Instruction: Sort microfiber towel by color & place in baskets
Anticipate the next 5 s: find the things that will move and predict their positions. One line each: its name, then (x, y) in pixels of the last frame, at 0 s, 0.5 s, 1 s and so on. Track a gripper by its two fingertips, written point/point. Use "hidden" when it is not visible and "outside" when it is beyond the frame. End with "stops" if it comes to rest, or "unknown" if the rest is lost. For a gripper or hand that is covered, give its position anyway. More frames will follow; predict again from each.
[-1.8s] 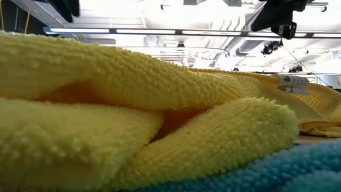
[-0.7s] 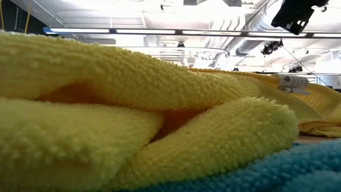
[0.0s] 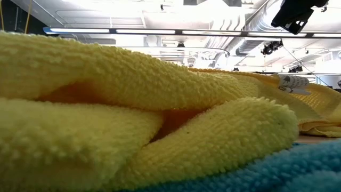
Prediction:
yellow microfiber towel: hidden (61, 27) (144, 35) hidden hidden hidden hidden hidden hidden hidden hidden
robot's left gripper: outside outside outside outside (165, 65)/(165, 65) (165, 95)/(165, 95) (163, 102)/(164, 102) (164, 85)/(165, 84) (155, 50)/(156, 47) (123, 33)/(124, 29) (99, 33)/(99, 28)
robot's right gripper: (275, 24)/(274, 25) (270, 25)/(270, 25) (262, 27)/(262, 28) (258, 31)/(259, 32) (258, 34)/(258, 35) (258, 34)/(258, 35) (258, 34)/(258, 35) (258, 35)/(258, 35) (259, 37)/(259, 37) (259, 36)/(259, 37) (234, 30)/(234, 30)

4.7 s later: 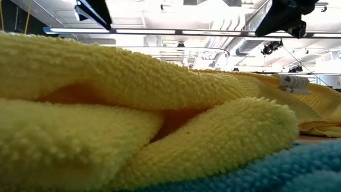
yellow microfiber towel: hidden hidden hidden hidden hidden (239, 83) (231, 36) (210, 12) (180, 26) (167, 42) (172, 62)
robot's left gripper: (111, 28)/(111, 24) (93, 41)/(92, 37) (87, 39)/(85, 35) (80, 32)/(78, 28) (79, 28)/(77, 23) (79, 27)/(77, 23) (82, 24)/(80, 19) (82, 24)/(80, 20) (87, 18)/(85, 13) stops
robot's right gripper: (256, 35)/(256, 35) (230, 45)/(230, 45) (234, 90)/(240, 90) (229, 122)/(240, 121) (241, 121)/(242, 121) (242, 66)/(242, 66) (234, 9)/(234, 9) outside outside (179, 8)/(179, 8) (173, 53)/(173, 53)

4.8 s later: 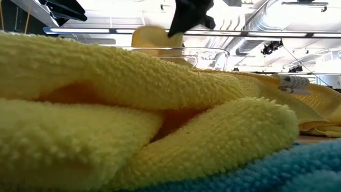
yellow microfiber towel: (160, 51) (189, 78) hidden hidden hidden hidden hidden hidden hidden hidden hidden
robot's left gripper: (87, 19)/(85, 14) (87, 19)/(86, 14) (88, 19)/(86, 14) (88, 19)/(86, 14) (88, 20)/(87, 15) (91, 27)/(89, 23) (95, 37)/(95, 33) (90, 58)/(94, 56) (79, 75)/(83, 75) (73, 100)/(80, 101) (75, 95)/(75, 95)
robot's right gripper: (172, 37)/(172, 37) (174, 72)/(174, 72) (174, 105)/(174, 105) (173, 104)/(176, 105) (168, 80)/(177, 86) (201, 56)/(204, 58) (251, 50)/(251, 51) (264, 49)/(263, 50) (254, 51)/(254, 52) stops

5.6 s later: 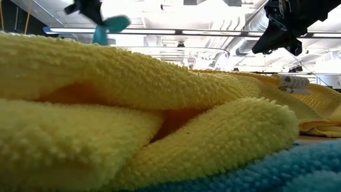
teal microfiber towel: (106, 44) (142, 34) (167, 48) (187, 64) hidden hidden hidden hidden hidden hidden hidden
robot's left gripper: (104, 27)/(104, 27) outside (168, 29)/(168, 29) (187, 63)/(187, 63) (169, 75)/(169, 75) (167, 97)/(167, 97) (168, 109)/(170, 109) (169, 100)/(172, 99) (171, 81)/(175, 80) (162, 61)/(165, 60) (117, 55)/(121, 54)
robot's right gripper: (253, 51)/(253, 52) (253, 51)/(253, 52) (253, 51)/(253, 52) (253, 51)/(253, 52) (253, 53)/(253, 54) (253, 53)/(253, 54) (253, 53)/(253, 54) (253, 54)/(254, 55) (254, 55)/(255, 56) (254, 55)/(255, 56) (260, 61)/(260, 61)

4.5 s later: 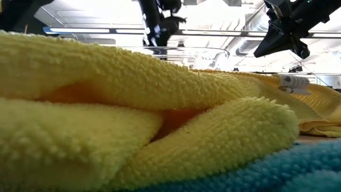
teal microfiber towel: hidden hidden hidden hidden hidden (110, 50) (142, 54) hidden hidden hidden hidden
robot's left gripper: (162, 61)/(165, 60) (117, 55)/(121, 54) (61, 80)/(69, 79) (40, 117)/(51, 116) (47, 127)/(48, 127) (106, 52)/(106, 52) (145, 36)/(145, 36) (169, 77)/(169, 77) (173, 107)/(173, 107) (173, 113)/(175, 113) (171, 110)/(176, 109)
robot's right gripper: (254, 55)/(255, 56) (260, 61)/(260, 61) stops

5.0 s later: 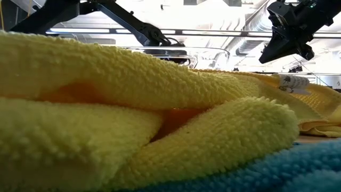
yellow microfiber towel: (323, 124) (323, 124) (323, 124) (323, 124) (323, 124) (323, 124) (323, 125) (297, 110) (232, 43) (174, 20) (148, 29)
robot's left gripper: (171, 110)/(176, 109) (169, 80)/(174, 78) (165, 58)/(169, 55) (175, 39)/(175, 39) (139, 61)/(139, 61) (98, 56)/(98, 56) (91, 56)/(91, 56) stops
robot's right gripper: (260, 62)/(260, 62) (260, 62)/(261, 63) (261, 63)/(262, 63) (270, 66)/(270, 66) (295, 78)/(295, 78) (305, 96)/(314, 97) (300, 123)/(312, 123) (275, 98)/(275, 98) (228, 1)/(228, 1) outside outside

